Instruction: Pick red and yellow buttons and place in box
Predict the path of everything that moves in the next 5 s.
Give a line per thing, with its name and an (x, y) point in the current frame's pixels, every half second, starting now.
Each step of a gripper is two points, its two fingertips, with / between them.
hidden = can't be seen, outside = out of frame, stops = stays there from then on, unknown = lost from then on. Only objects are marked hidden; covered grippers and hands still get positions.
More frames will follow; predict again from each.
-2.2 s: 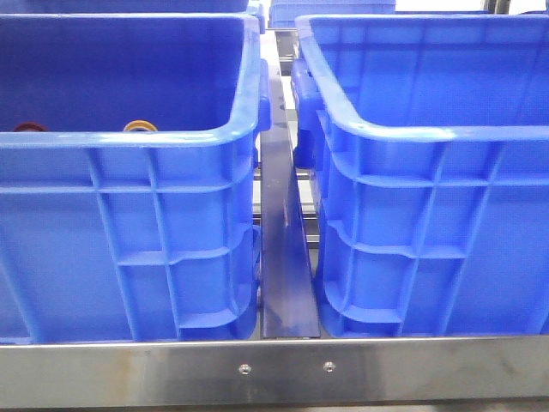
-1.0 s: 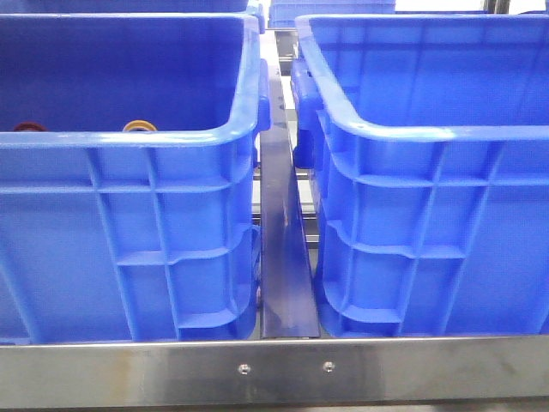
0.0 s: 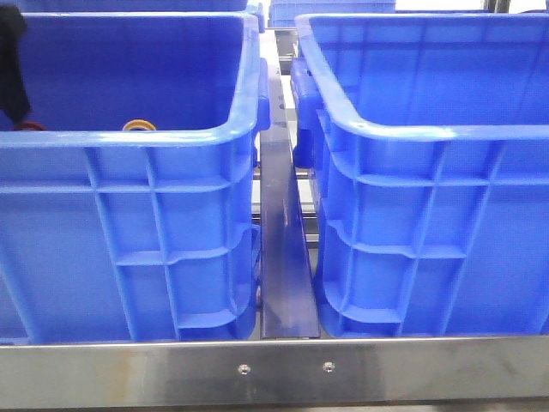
red mushroom push button: (27, 155) hidden (25, 155) (13, 78) (69, 0) (240, 0) (278, 36) stops
left gripper: (0, 133)/(20, 121) (0, 177)/(47, 169) (0, 173)/(33, 169) (0, 94)/(27, 91) (62, 0)/(92, 0) (238, 0)/(264, 0) (280, 41)/(307, 39) stops

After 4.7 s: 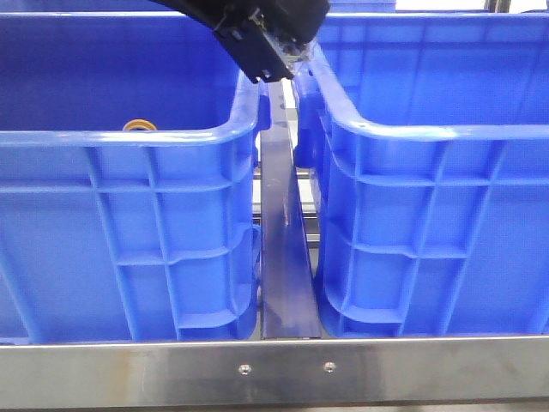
red mushroom push button: (279, 38) (279, 37) (280, 39) (365, 15) (453, 28) (482, 82) (440, 127) (438, 133) stops
left gripper: (280, 43)/(308, 42) (280, 42)/(309, 41) (282, 45)/(310, 45) (256, 58)/(331, 46) (240, 66)/(344, 46) stops
right gripper: outside (367, 0)/(369, 0) (314, 12)/(314, 0) outside (451, 0)/(482, 0) (468, 45)/(508, 48) (425, 100)/(461, 101) (413, 112)/(464, 109) (411, 86)/(471, 85) (442, 0)/(499, 16) outside

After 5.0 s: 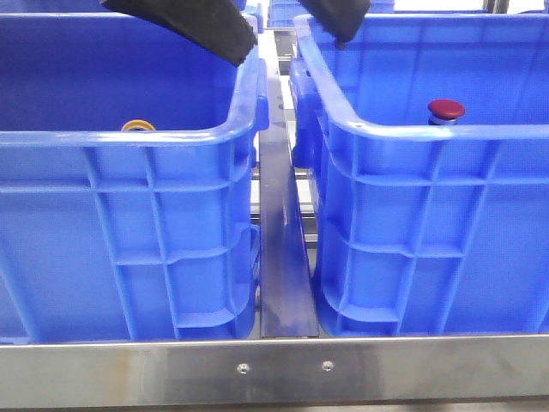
yellow mushroom push button: (138, 154) (138, 154) (138, 154) (139, 154) (140, 154) (141, 154) (146, 78) (179, 29) (244, 37) (258, 41) (258, 41)
left gripper: (241, 64)/(346, 44) (159, 10)/(250, 0) (60, 83)/(148, 67) (42, 124)/(117, 110) (77, 146)/(133, 135) (113, 167)/(149, 161) (131, 93)/(162, 88) (173, 41)/(202, 38) (241, 48)/(270, 48) (256, 53)/(285, 53) (256, 53)/(285, 53)

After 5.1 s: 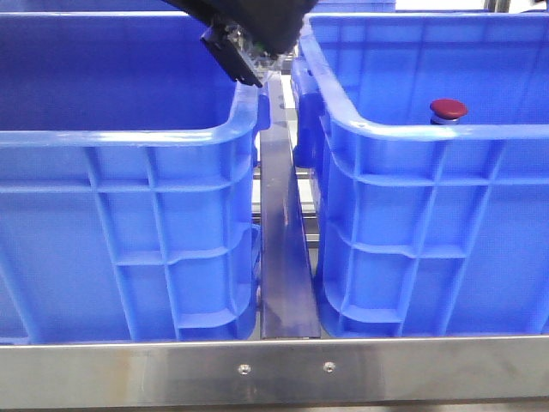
yellow mushroom push button: (258, 41) (258, 41) (258, 41) (294, 26) (492, 0) (540, 70) (541, 98) (531, 116) (525, 127) stops
left gripper: (256, 53)/(285, 53) (256, 54)/(285, 54) (256, 54)/(285, 54) (222, 39)/(310, 54) (222, 39)/(310, 54) (222, 40)/(310, 56) (222, 41)/(309, 56) (221, 42)/(309, 57) (219, 37)/(298, 47) (214, 23)/(270, 21) outside
right gripper: outside (324, 32)/(324, 0) (314, 14)/(314, 0) (345, 0)/(345, 0) outside outside outside outside (493, 101)/(547, 100) outside outside

